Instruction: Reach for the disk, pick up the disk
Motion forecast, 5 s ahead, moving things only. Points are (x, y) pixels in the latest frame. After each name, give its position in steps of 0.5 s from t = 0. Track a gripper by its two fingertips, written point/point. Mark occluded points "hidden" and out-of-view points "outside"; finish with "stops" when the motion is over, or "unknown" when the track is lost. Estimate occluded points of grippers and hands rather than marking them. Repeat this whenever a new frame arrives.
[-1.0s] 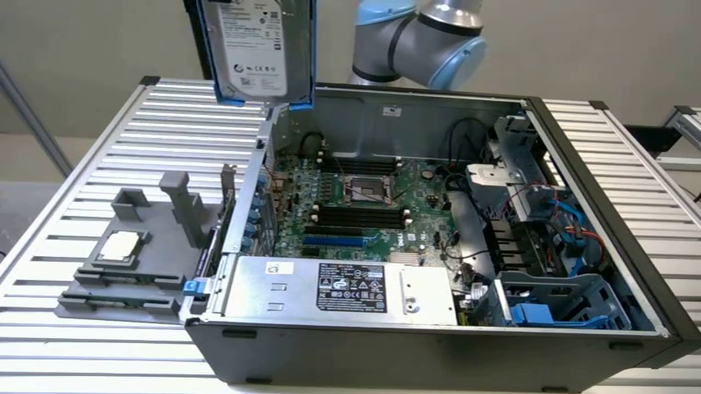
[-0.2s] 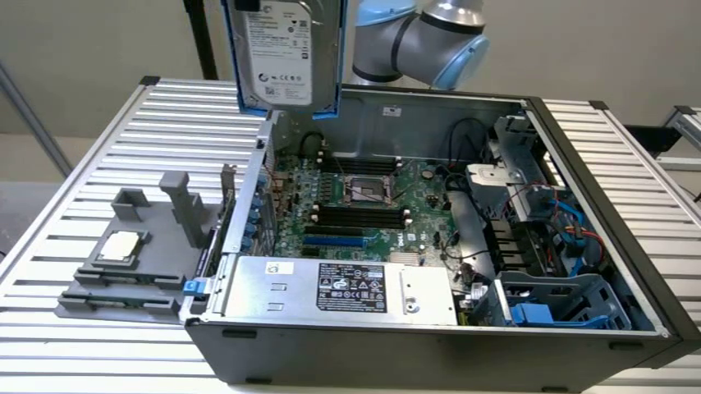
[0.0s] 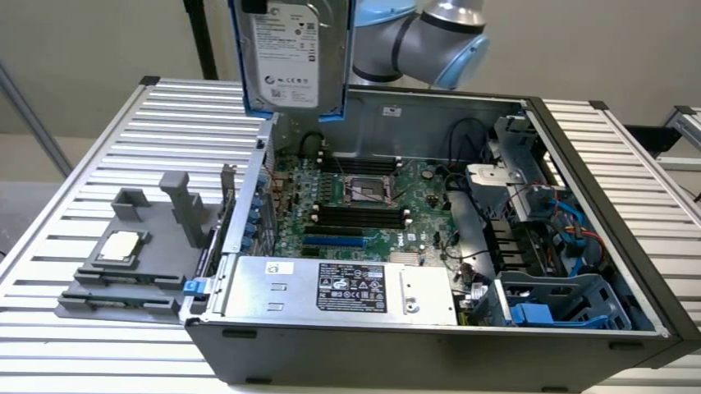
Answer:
hard drive in blue caddy: (291, 45) (313, 51) (338, 57) (360, 62) (386, 69) (416, 76) (442, 82) (467, 87) (494, 94) (519, 103) (544, 113)
black robot gripper: (254, 10)/(257, 4) (276, 16)/(279, 10) (303, 22)/(305, 16) (328, 27)/(329, 21) (355, 34)/(355, 27) (387, 41)/(386, 34) (415, 47)/(413, 39) (441, 53)/(439, 45) (471, 60)/(468, 52) (500, 69)/(496, 61) (527, 80)/(523, 72)

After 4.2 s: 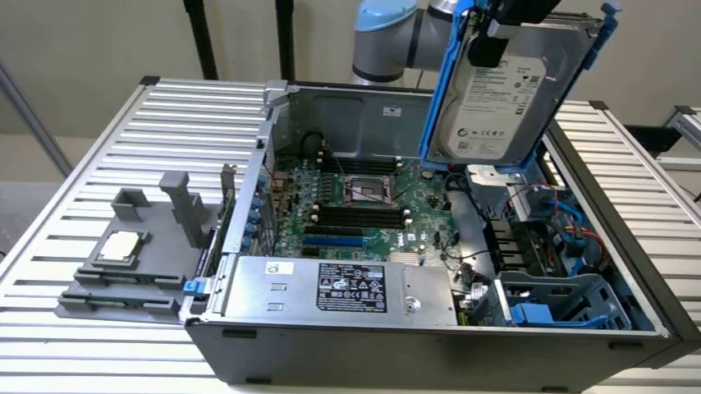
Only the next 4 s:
hard drive in blue caddy: (505, 97) (529, 107) (553, 116) (578, 126) (600, 136) (617, 149) (641, 169) (658, 179) (670, 186)
black robot gripper: (483, 62)/(480, 55) (511, 74)/(507, 65) (538, 85)/(534, 76) (566, 96)/(561, 87) (592, 108)/(586, 98) (614, 123)/(607, 113) (644, 144)/(637, 134) (665, 156)/(657, 145) (680, 163)/(671, 152)

